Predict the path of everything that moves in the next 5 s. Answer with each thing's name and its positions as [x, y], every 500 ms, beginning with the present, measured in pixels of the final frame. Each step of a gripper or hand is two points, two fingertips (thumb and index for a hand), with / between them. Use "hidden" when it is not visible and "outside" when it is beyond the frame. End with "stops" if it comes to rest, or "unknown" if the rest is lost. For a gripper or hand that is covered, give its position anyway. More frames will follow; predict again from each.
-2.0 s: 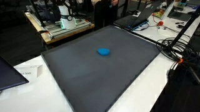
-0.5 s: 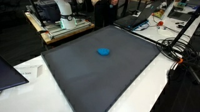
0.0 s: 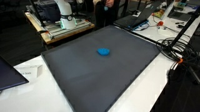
light blue spoon with black handle: [106, 7] [95, 9] [84, 12] [83, 10] [83, 8] [82, 7] [84, 7] [88, 4] [93, 3] [100, 3] [103, 4]
human hand on the left: [96, 2]/[95, 4] outside outside outside outside outside outside outside outside [93, 3]/[91, 6] [93, 2]/[91, 4]
human hand on the right: [107, 3]/[106, 5] [96, 4]/[93, 7] [85, 6]/[80, 10] [84, 4]/[79, 7] [83, 2]/[78, 5] [83, 1]/[78, 4] [88, 2]/[83, 4] [106, 4]/[104, 7] [118, 5]/[119, 8] [114, 2]/[115, 4] [116, 1]/[117, 3]
gripper: [74, 0]/outside [74, 0]/outside outside outside outside outside outside outside outside outside outside

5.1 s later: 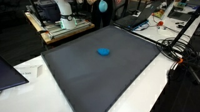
light blue spoon with black handle: [103, 4] [109, 8] [116, 12] [120, 21] [119, 35] [115, 44] [112, 47] [112, 48] [110, 49] [109, 50] [107, 50]
human hand on the left: [93, 2]/[91, 4] [94, 2]/[91, 4] [94, 2]/[92, 4] [97, 2]/[95, 5] [98, 3]/[98, 7] [96, 5]/[96, 10] [95, 3]/[94, 7] [95, 2]/[93, 5] outside outside outside
gripper: outside [109, 1]/outside [115, 6]/[119, 4] [121, 9]/[126, 7] [121, 27]/[125, 26] [115, 37]/[119, 36] [113, 41]/[118, 40] [113, 41]/[117, 40] [110, 43]/[115, 40] [106, 44]/[112, 41] [104, 48]/[109, 44]

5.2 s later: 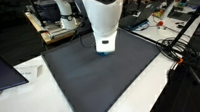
light blue spoon with black handle: [106, 51] [107, 49] [104, 50] [103, 51] [103, 54] [100, 53] [98, 49] [99, 48] [100, 47] [102, 47] [104, 47]
gripper: [103, 48]/[108, 44] [101, 49]/[105, 43] [97, 51]/[101, 46] [96, 53]/[100, 47] [97, 56]/[101, 50] [92, 56]/[96, 50] [89, 49]/[92, 43] [90, 47]/[94, 41] [92, 46]/[95, 41] [95, 45]/[98, 41] [97, 44]/[101, 40]

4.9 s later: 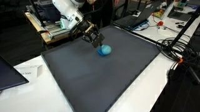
light blue spoon with black handle: [103, 47] [104, 46] [105, 46] [106, 44] [106, 43] [106, 43] [106, 42] [105, 41] [105, 41] [102, 39] [108, 37]
human hand on the right: [115, 3]/[115, 6] [115, 3]/[116, 6] [115, 2]/[116, 6] [115, 2]/[116, 5] [116, 2]/[116, 5] [116, 2]/[117, 5] [117, 2]/[118, 5] [117, 2]/[118, 4] [116, 2]/[117, 6] [117, 2]/[118, 5] [118, 1]/[119, 4]
gripper: [96, 44]/[100, 40] [97, 44]/[101, 40] [98, 43]/[101, 39] [99, 42]/[102, 39] [99, 40]/[103, 36] [100, 37]/[105, 34] [100, 35]/[104, 33] [98, 34]/[104, 32] [98, 35]/[103, 33] [95, 31]/[102, 30] [103, 27]/[109, 27]

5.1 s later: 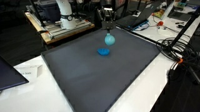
light blue spoon with black handle: [109, 36] [111, 38] [114, 37] [117, 34] [120, 34] [121, 34] [120, 35] [118, 36] [113, 39] [109, 41] [108, 42]
gripper: [105, 28]/[111, 28] [108, 30]/[113, 30] [110, 30]/[115, 30] [115, 27]/[119, 27] [117, 26]/[122, 28] [118, 27]/[123, 29] [119, 26]/[124, 27] [117, 27]/[122, 28] [111, 31]/[116, 31] [106, 34]/[111, 34] [106, 34]/[111, 35]

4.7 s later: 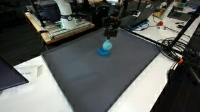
light blue spoon with black handle: [108, 42] [109, 42] [109, 40] [102, 42] [103, 40] [105, 39] [105, 41] [103, 43] [103, 44] stops
gripper: [106, 34]/[111, 35] [107, 34]/[112, 34] [108, 32]/[113, 33] [99, 35]/[104, 36] [101, 33]/[106, 33] [103, 32]/[108, 32] [102, 33]/[107, 33] [101, 36]/[106, 36] [100, 38]/[105, 38] [100, 39]/[105, 39] [100, 40]/[105, 40]

